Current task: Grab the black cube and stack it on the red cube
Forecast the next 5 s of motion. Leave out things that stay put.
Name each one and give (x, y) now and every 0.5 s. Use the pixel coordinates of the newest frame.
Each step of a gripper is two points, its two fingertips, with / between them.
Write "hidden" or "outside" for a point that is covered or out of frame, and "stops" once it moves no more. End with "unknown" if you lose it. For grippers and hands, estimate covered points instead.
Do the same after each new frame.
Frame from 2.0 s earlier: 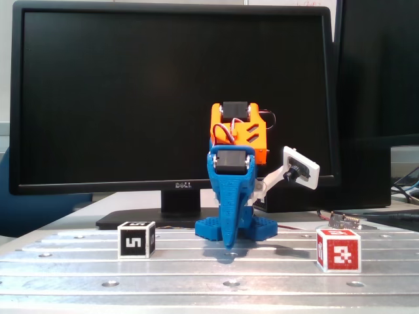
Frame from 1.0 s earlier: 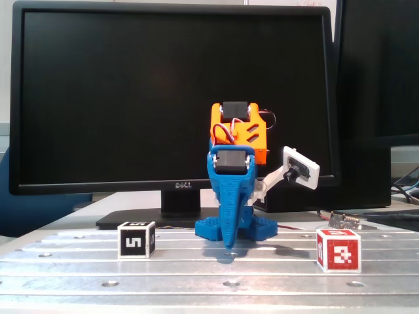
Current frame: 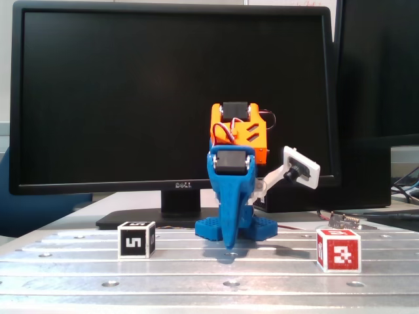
blue robot gripper: (229, 247)/(229, 244) (228, 242)/(228, 240) (205, 214)/(206, 212) (157, 196)/(159, 194) (128, 196)/(130, 194) (132, 201)/(134, 198) (135, 205)/(142, 201) (136, 209)/(147, 204) (139, 228)/(147, 220) (132, 243)/(142, 236) (132, 251)/(143, 244)

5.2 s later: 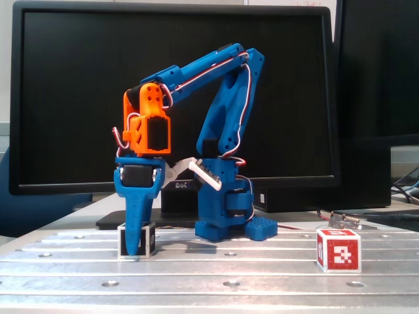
black cube: (136, 240) (137, 239) (138, 233) (149, 206) (204, 184) (284, 180) (317, 182) (333, 192) (337, 200) (329, 209) (332, 209)
blue robot gripper: (132, 254)/(143, 247) (135, 254)/(143, 247) (135, 248)/(144, 241) (147, 219)/(154, 214) (206, 198)/(207, 194) (288, 194)/(282, 190) (323, 196)/(311, 192) (339, 206)/(325, 201) (343, 215)/(329, 210) (335, 224)/(322, 218) (338, 224)/(325, 218)

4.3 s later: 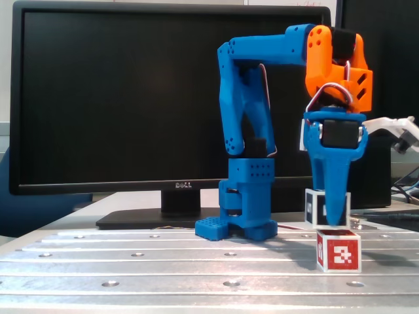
black cube: (327, 209) (331, 209) (334, 209) (338, 209) (336, 213) stops
blue robot gripper: (334, 224)/(321, 218) (337, 224)/(324, 218) (340, 224)/(327, 218) (343, 224)/(331, 218) (342, 228)/(329, 222) (342, 230)/(329, 224) (342, 230)/(329, 224) (346, 231)/(329, 224) (342, 218)/(329, 213) (342, 183)/(330, 182) (323, 157)/(310, 160)

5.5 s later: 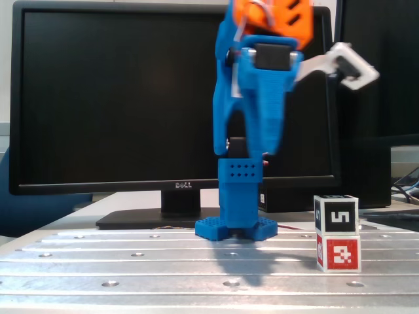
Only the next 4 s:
blue robot gripper: (270, 153)/(257, 159) (228, 179)/(227, 179) (224, 200)/(225, 198) (226, 208)/(227, 206) (221, 207)/(221, 206) (221, 236)/(222, 234) (223, 247)/(224, 244) stops

